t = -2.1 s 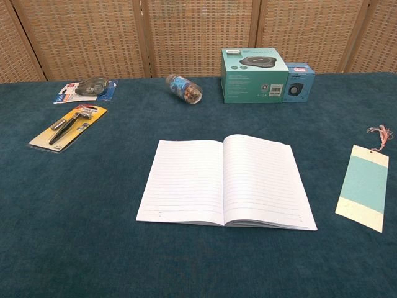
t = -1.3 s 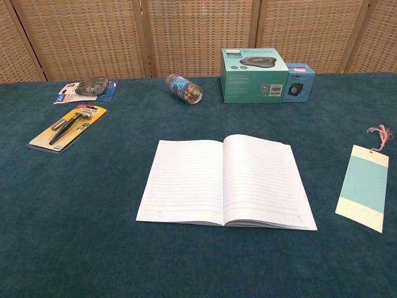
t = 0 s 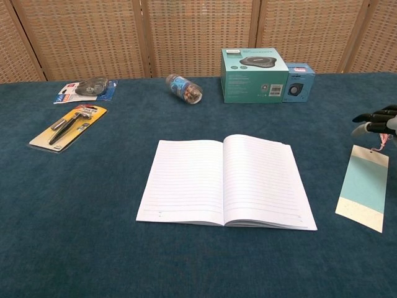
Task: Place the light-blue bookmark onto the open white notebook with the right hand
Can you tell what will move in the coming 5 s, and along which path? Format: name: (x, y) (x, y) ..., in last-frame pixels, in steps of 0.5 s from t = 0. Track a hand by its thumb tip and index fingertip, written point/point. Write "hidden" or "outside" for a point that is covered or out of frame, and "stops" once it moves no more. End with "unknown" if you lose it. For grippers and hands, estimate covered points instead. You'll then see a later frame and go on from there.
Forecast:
light-blue bookmark with pink tassel: (365, 186) (365, 186) (365, 186) (370, 185) (378, 185) (391, 188) stops
right robot hand: (396, 147)/(352, 134) (387, 148)/(347, 143) (389, 150)/(352, 147) (393, 155)/(362, 149) (396, 161)/(381, 152) outside outside (396, 152)/(388, 130) (396, 170)/(368, 150) (396, 182)/(359, 161) (396, 194)/(358, 169)

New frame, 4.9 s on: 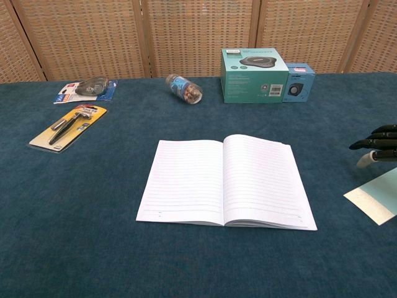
light-blue bookmark with pink tassel: (392, 189) (392, 189) (392, 189) (393, 191) (391, 187) (386, 156) (346, 115) (271, 94) (218, 115) (211, 134) (209, 152)
right robot hand: (396, 191)/(358, 166) (396, 205)/(359, 178) (396, 208)/(358, 180) (396, 211)/(360, 186) (396, 210)/(359, 184) (396, 180)/(354, 153) (357, 133)/(318, 104) (284, 113)/(241, 91) (237, 129)/(189, 124) (228, 157)/(179, 163) (229, 177)/(182, 185)

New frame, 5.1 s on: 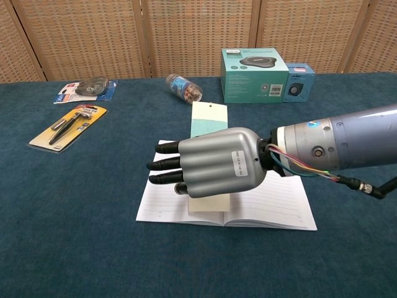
light-blue bookmark with pink tassel: (209, 155) (211, 169) (207, 176) (207, 176) (207, 176) (207, 177) (204, 179) (198, 182) (205, 181) stops
right robot hand: (230, 181)/(182, 189) (232, 188)/(180, 196) (233, 161)/(177, 170) (237, 106)/(191, 104) (240, 142)/(202, 143) (244, 158)/(212, 159) (241, 164)/(210, 164) (236, 168)/(204, 166) (241, 166)/(210, 166) (242, 163)/(212, 164) (243, 161)/(212, 162)

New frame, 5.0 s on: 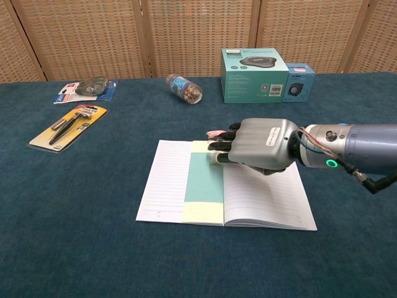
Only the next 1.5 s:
right robot hand: (243, 161)/(212, 162) (244, 162)/(213, 163) (242, 156)/(208, 155) (279, 101)/(237, 80)

